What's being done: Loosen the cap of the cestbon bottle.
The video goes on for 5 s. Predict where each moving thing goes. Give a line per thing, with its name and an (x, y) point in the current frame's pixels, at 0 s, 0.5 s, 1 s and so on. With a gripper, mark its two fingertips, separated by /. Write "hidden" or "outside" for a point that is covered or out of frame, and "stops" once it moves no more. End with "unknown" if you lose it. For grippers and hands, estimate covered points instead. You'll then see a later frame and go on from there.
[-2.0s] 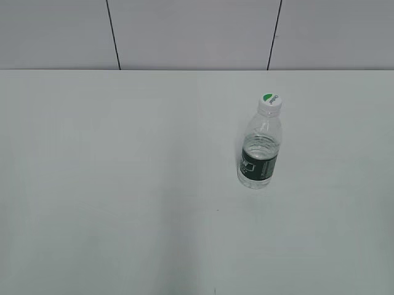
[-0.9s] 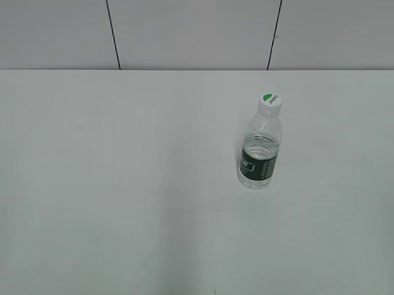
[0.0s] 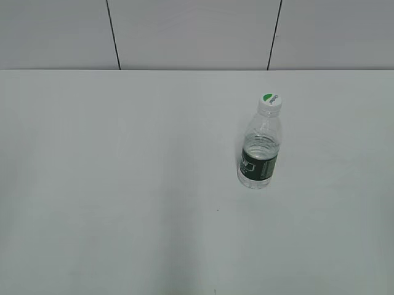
robot's left gripper: outside outside outside/(2, 46) (51, 74)/(78, 85) (99, 120)/(121, 134) (159, 126)/(169, 146) (214, 132)/(223, 154) (245, 137)/(256, 161) (252, 138)/(265, 160) (263, 146)/(277, 169) (265, 149)/(275, 165)

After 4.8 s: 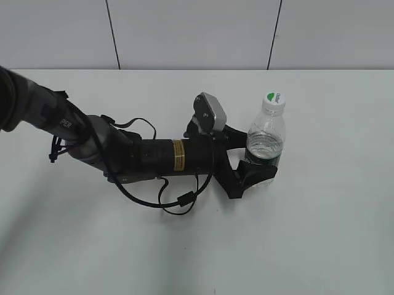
clear water bottle with green label: (265, 144) (266, 145) (266, 145) (268, 148) (269, 151) (271, 154) stops
white and green bottle cap: (274, 101) (275, 102) (275, 102) (278, 105) (280, 109) (282, 112) (283, 112) (283, 112) (283, 112) (283, 112) (287, 99)
robot's left gripper: (264, 147)/(276, 169) (266, 150)/(274, 165) (266, 150)/(274, 165) (266, 151)/(275, 165) (271, 159)/(277, 176) stops
robot's right gripper: outside outside outside outside (302, 68)/(332, 62) (268, 88)/(296, 81) (265, 102)/(292, 95) (270, 112)/(297, 105) (270, 117)/(291, 111) (270, 118)/(288, 113) (286, 114)/(290, 99)

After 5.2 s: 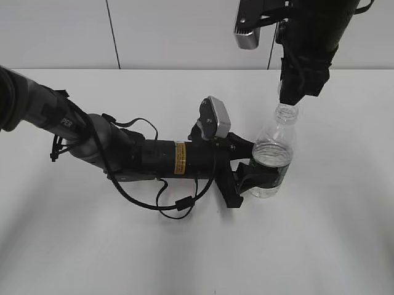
clear water bottle with green label: (273, 154) (273, 154) (273, 154) (272, 150) (268, 139) (270, 142) (270, 143) (270, 147) (270, 150) stops
white and green bottle cap: (289, 92) (297, 80) (328, 79) (376, 123) (355, 165) (342, 171) (337, 175) stops
robot's left gripper: (271, 159)/(278, 176) (271, 160)/(278, 177) (271, 160)/(278, 177) (270, 156)/(278, 172) (265, 144)/(274, 160) (268, 146)/(277, 162) (269, 150)/(277, 167) (263, 153)/(273, 178) (223, 155)/(226, 179) (169, 78)/(181, 98) (65, 68)/(89, 84)
robot's right gripper: (288, 101)/(286, 85) (291, 83)/(293, 67) (318, 86)/(336, 80) (365, 125)/(383, 124) (342, 170)/(359, 170) (332, 173)/(349, 173) (324, 173)/(355, 172) (328, 156)/(359, 155) (335, 137)/(369, 136) (344, 120)/(378, 118) (351, 109)/(387, 108)

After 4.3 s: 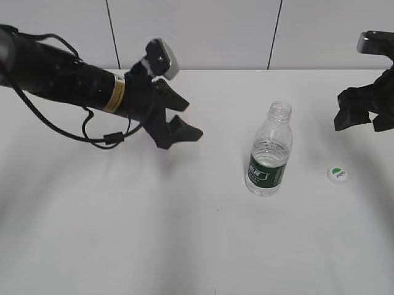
robot's left gripper: (193, 112)/(201, 133) (86, 47)/(110, 63) (41, 122)/(64, 138) outside/(16, 134) outside outside outside outside stops
robot's right gripper: (340, 127)/(374, 126) (349, 110)/(384, 108) (366, 102)/outside outside outside outside outside stops

